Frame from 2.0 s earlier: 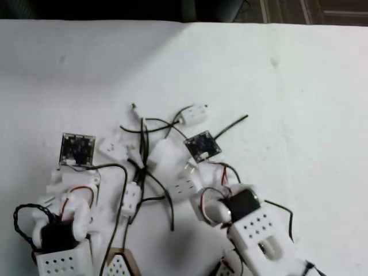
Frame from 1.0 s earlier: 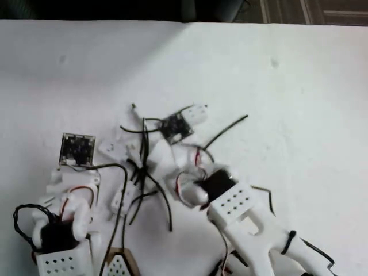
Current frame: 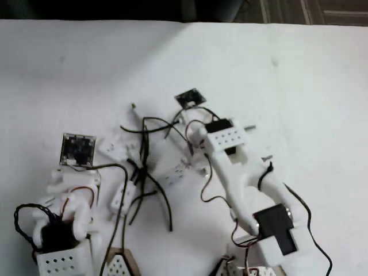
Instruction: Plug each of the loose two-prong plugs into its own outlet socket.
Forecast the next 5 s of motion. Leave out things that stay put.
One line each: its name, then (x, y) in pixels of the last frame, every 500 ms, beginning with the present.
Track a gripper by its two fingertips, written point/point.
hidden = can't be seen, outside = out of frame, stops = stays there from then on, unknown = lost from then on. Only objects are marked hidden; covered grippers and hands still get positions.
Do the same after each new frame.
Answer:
white two-prong plug with black cord: (195, 152) (195, 152) (192, 150) (186, 137) (182, 125) (169, 154) (161, 172) (166, 178) (172, 177) (175, 162) (178, 152)
white two-prong plug with black cord: (200, 167) (199, 163) hidden hidden (172, 122) stops
left gripper: (85, 182)/(92, 183) (85, 182)/(92, 183) (85, 182)/(92, 183) (85, 182)/(92, 183) (89, 177)/(95, 178) (105, 152)/(111, 153) (131, 143)/(135, 145) (143, 148)/(147, 151) (117, 147)/(122, 149) (92, 158)/(97, 159) (77, 164)/(82, 165)
right gripper: (193, 159)/(209, 151) (188, 158)/(201, 149) (187, 153)/(196, 147) (182, 141)/(191, 134) (178, 130)/(187, 123) (164, 158)/(175, 150) (157, 177)/(168, 168) (159, 180)/(171, 172) (164, 177)/(175, 169) (170, 166)/(180, 158) (174, 158)/(184, 151)

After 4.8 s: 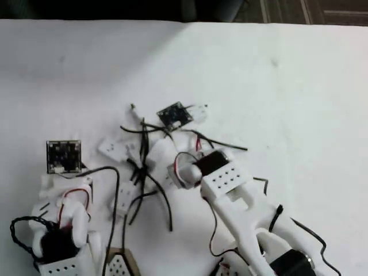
white two-prong plug with black cord: (177, 153) (179, 151) (177, 158) (179, 154) (179, 158) (179, 170) (175, 163) (178, 170) (181, 176) stops
left gripper: (78, 164)/(83, 165) (76, 164)/(81, 165) (76, 164)/(81, 165) (76, 164)/(81, 165) (76, 164)/(81, 165) (76, 164)/(81, 165) (76, 164)/(81, 165) (80, 157)/(99, 162) (94, 154)/(122, 165) (141, 164)/(159, 187) (161, 171)/(172, 193)
right gripper: (173, 159)/(183, 151) (175, 157)/(185, 150) (172, 163)/(182, 155) (174, 159)/(184, 152) (174, 163)/(184, 155) (174, 174)/(184, 167) (171, 171)/(182, 163) (185, 173)/(201, 166) (206, 173)/(225, 167) (241, 167)/(261, 168) (247, 165)/(267, 167)

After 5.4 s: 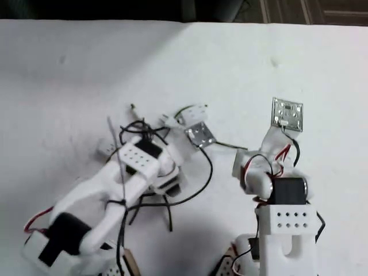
white two-prong plug with black cord: hidden hidden (175, 119) (159, 74) (159, 59) (162, 54) (159, 59) (156, 65) stops
white outlet socket with black cord: (173, 183) (173, 181) (177, 142) (170, 99) (168, 81) (167, 73) (166, 75) (165, 78) stops
left gripper: (167, 172)/(178, 193) (170, 171)/(178, 189) (171, 135)/(183, 155) (164, 91)/(178, 106) (162, 75)/(175, 87) (158, 68)/(172, 78) (146, 68)/(161, 77) (135, 68)/(151, 75) (116, 93)/(131, 106) (109, 128)/(123, 144) (111, 158)/(127, 172)
right gripper: (247, 165)/(267, 167) (247, 165)/(267, 167) (247, 165)/(267, 167) (246, 166)/(266, 168) (245, 167)/(265, 169) (244, 167)/(264, 169) (242, 168)/(263, 170) (241, 169)/(262, 171) (239, 170)/(259, 171) stops

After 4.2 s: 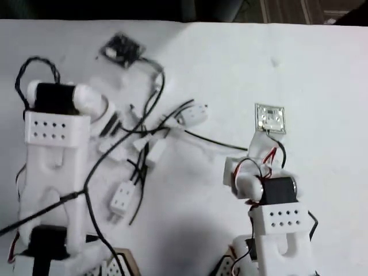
white two-prong plug with black cord: (172, 122) (172, 122) (172, 122) (172, 122) (172, 122) (172, 122) (172, 122) (172, 122) hidden (172, 124) (175, 130)
white outlet socket with black cord: (124, 198) (122, 196) (120, 195) (115, 190) (107, 186) (103, 186) stops
left gripper: (107, 110)/(121, 127) (110, 140)/(125, 155) (112, 170)/(129, 184) (109, 181)/(125, 191) (100, 179)/(115, 191) (95, 177)/(116, 187) (76, 160)/(93, 173) (55, 174)/(66, 177) (62, 179)/(75, 183) (65, 180)/(78, 185) (69, 181)/(81, 186)
right gripper: (237, 171)/(258, 171) (237, 171)/(258, 171) (237, 171)/(258, 171) (237, 171)/(258, 171) (237, 171)/(258, 171) (234, 171)/(254, 171) (216, 174)/(236, 169) (155, 176)/(171, 166) (161, 147)/(177, 137) (168, 138)/(181, 128) (176, 137)/(184, 130)

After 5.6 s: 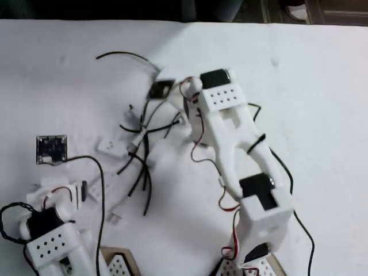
white two-prong plug with black cord: (182, 138) (182, 155) (191, 155) (194, 157) (195, 158) (195, 158) (195, 164) (199, 170) (207, 170) (215, 171) (219, 172)
right gripper: (193, 144)/(197, 137) (215, 163)/(217, 156) (239, 142)/(242, 135) (250, 137)/(263, 132) (214, 150)/(232, 150) (198, 153)/(217, 158) (196, 157)/(213, 163) (199, 161)/(215, 166) (204, 165)/(219, 166) (210, 169)/(223, 167) (213, 172)/(225, 168)

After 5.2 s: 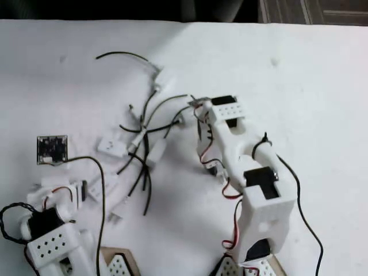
white two-prong plug with black cord: (220, 172) (219, 171) (206, 162) (187, 171) (174, 182) (173, 183) (173, 183) (177, 180) (181, 177) (185, 174) (185, 174)
left gripper: (72, 181)/(85, 186) (72, 181)/(85, 186) (86, 165)/(105, 168) (112, 147)/(139, 153) (128, 145)/(158, 158) (126, 147)/(156, 160) (122, 150)/(151, 165) (110, 160)/(134, 177) (98, 169)/(117, 188) (88, 177)/(104, 198) (89, 178)/(104, 200)
right gripper: (213, 173)/(225, 168) (212, 173)/(223, 168) (200, 165)/(211, 159) (181, 176)/(192, 168) (169, 184)/(180, 177) (166, 184)/(179, 177) (164, 184)/(178, 177) (169, 181)/(183, 175) (174, 179)/(188, 173) (178, 177)/(192, 171) (178, 177)/(192, 171)

